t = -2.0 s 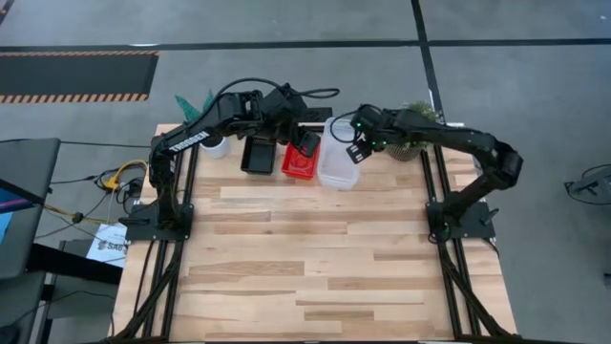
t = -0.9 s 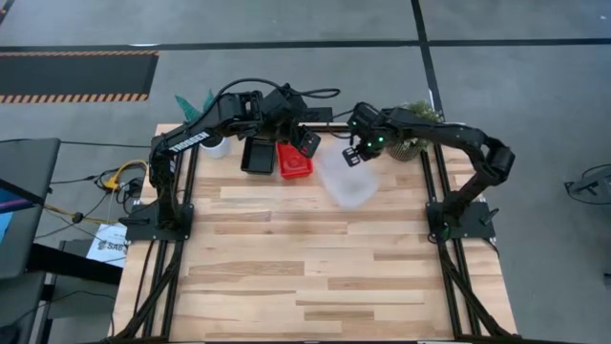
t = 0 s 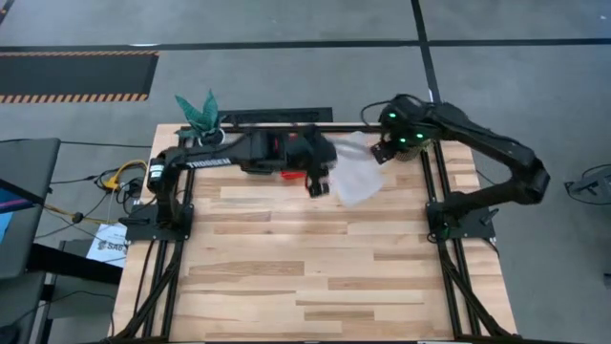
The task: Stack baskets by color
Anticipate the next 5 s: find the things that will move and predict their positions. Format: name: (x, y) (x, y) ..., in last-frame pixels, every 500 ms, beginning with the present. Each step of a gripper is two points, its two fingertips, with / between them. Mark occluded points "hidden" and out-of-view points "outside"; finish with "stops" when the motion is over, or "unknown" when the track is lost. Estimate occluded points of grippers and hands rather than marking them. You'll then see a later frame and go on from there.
clear plastic container: (350, 169) (350, 169) (350, 166) (349, 163) (349, 160) (349, 156) (349, 156) (350, 158) (349, 162) (347, 164) (344, 162)
robot's left gripper: (329, 156)/(332, 164) (346, 180)/(343, 188) (340, 174)/(336, 180) (333, 175)/(333, 176) (338, 171)/(338, 171) (342, 170)/(342, 170) (340, 172)/(340, 172) (336, 172)/(336, 172) (333, 174)/(333, 174) (336, 162)/(332, 168) (325, 137)/(325, 149)
robot's right gripper: (375, 155)/(384, 150) (399, 153)/(407, 149) (403, 162)/(410, 159) (402, 164)/(409, 160) (402, 163)/(410, 159) (402, 163)/(410, 159) (402, 163)/(410, 159) (403, 163)/(410, 159) (403, 163)/(410, 159) (402, 162)/(409, 159) (389, 171)/(396, 165)

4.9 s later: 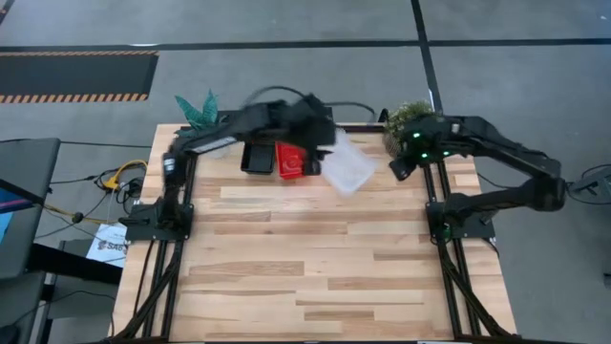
clear plastic container: (345, 162) (340, 161) (333, 153) (326, 143) stops
robot's left gripper: (333, 141)/(332, 153) (308, 137)/(310, 150) (302, 156)/(303, 169) (302, 153)/(304, 166) (266, 132)/(269, 148) (261, 164)/(259, 178) (233, 178)/(231, 188) (234, 190)/(232, 199) (238, 193)/(236, 200) stops
robot's right gripper: (392, 166)/(399, 161) (365, 192)/(370, 186) (335, 188)/(339, 184) (318, 161)/(322, 158) (373, 130)/(375, 123) (400, 149)/(401, 143) (417, 155)/(417, 150) (402, 165)/(402, 160) (388, 178)/(388, 173) (386, 189)/(386, 183) (385, 183)/(385, 177)

